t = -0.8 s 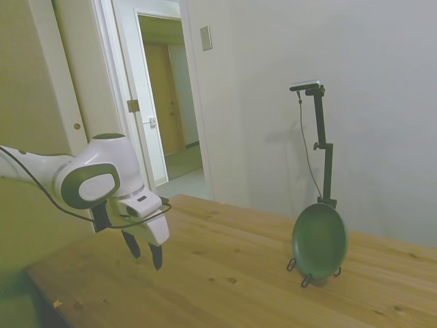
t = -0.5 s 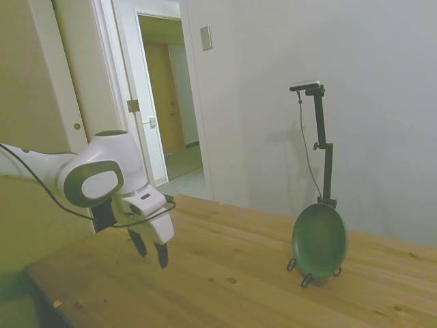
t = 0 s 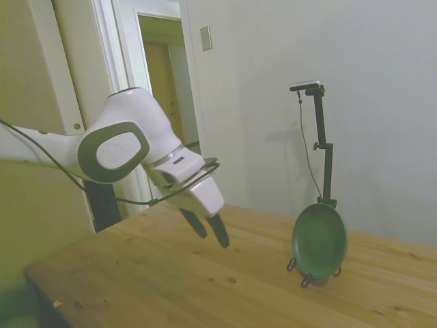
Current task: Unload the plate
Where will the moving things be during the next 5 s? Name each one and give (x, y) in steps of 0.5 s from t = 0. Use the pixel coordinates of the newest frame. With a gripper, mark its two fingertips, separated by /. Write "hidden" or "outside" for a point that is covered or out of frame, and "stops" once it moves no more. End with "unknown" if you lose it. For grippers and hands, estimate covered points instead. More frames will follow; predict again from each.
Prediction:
green plate: (320, 241) (320, 241) (320, 241) (320, 241) (320, 241) (320, 241) (320, 241) (320, 241) (322, 241) (324, 241) (318, 227)
gripper: (229, 243)/(208, 234) (279, 222)/(255, 214) (303, 221)/(272, 215) (354, 213)/(317, 215) (361, 204)/(325, 208) (354, 210)/(320, 214) (362, 211)/(328, 219) (372, 213)/(338, 221) (367, 217)/(337, 223) (355, 219)/(339, 222) (344, 209)/(342, 210)

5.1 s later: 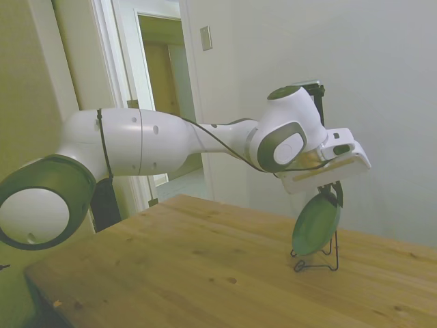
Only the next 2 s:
green plate: (316, 223) (269, 208) (231, 214) (221, 236) (221, 243)
gripper: (341, 205)/(340, 206) (295, 175)/(295, 175) (254, 211)/(254, 211) (244, 246)/(244, 246) (243, 254)/(240, 250)

